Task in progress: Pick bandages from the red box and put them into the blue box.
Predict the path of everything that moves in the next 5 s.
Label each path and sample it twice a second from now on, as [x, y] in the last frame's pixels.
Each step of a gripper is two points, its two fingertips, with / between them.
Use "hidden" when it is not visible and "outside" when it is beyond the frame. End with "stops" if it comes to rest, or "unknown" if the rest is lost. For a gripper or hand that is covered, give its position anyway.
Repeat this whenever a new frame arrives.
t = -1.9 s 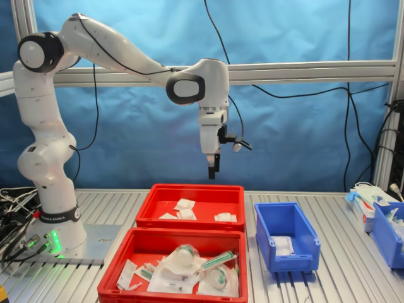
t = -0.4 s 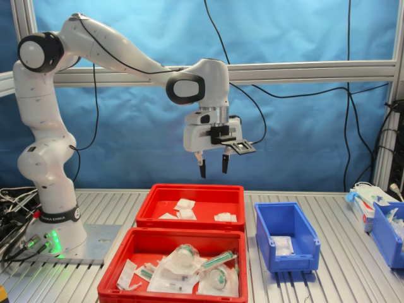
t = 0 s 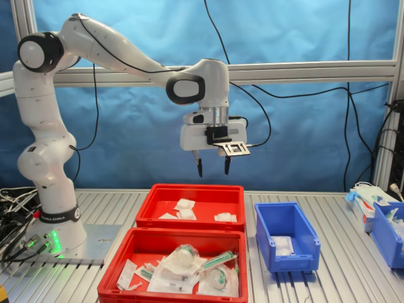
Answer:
gripper: [202, 172]/[226, 170] [201, 170]/[226, 168] [202, 166]/[226, 166] [202, 162]/[226, 162] [200, 162]/[223, 161] [196, 169]/[219, 168] [192, 179]/[214, 177] [189, 186]/[211, 185] [187, 197]/[208, 195] [183, 203]/[203, 202] [181, 208]/[202, 207]

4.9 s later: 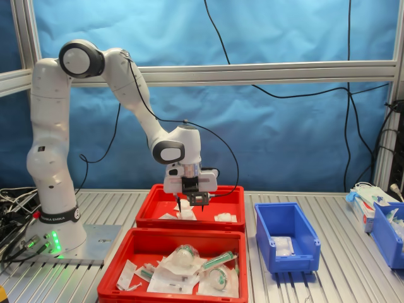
gripper: [181, 208]/[202, 207] [180, 207]/[200, 206] [178, 207]/[198, 206] [176, 213]/[195, 212] [175, 214]/[194, 213] [174, 215]/[194, 213] [174, 214]/[194, 213] [174, 214]/[194, 213] [174, 214]/[194, 213] [176, 214]/[193, 213] [180, 214]/[189, 214]

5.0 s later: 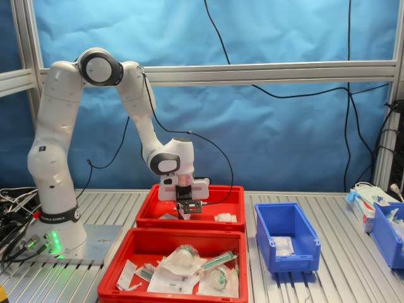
white wrapped bandage: [185, 214] [184, 212] [185, 203] [200, 186] [217, 176] [235, 174] [253, 172] [270, 175] [282, 182] [286, 191] [288, 192]
gripper: [180, 214]/[189, 214] [183, 214]/[186, 214] [183, 205]/[186, 205] [196, 186]/[199, 186] [216, 175]/[219, 175] [234, 165]/[238, 164] [252, 169]/[255, 169] [269, 179]/[272, 178] [282, 185]/[285, 184] [284, 195]/[288, 194] [286, 195]/[290, 194]

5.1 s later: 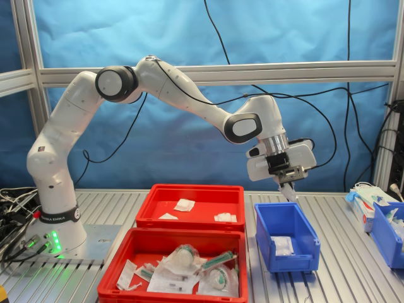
white wrapped bandage: [288, 191] [288, 191] [289, 198] [290, 249] stops
gripper: [286, 195]/[290, 194] [286, 195]/[290, 194] [284, 196]/[293, 194] [279, 197]/[298, 193] [276, 198]/[301, 192] [275, 198]/[301, 192] [257, 197]/[282, 194] [228, 184]/[252, 185] [202, 176]/[225, 178] [186, 172]/[209, 174] [183, 172]/[206, 174]

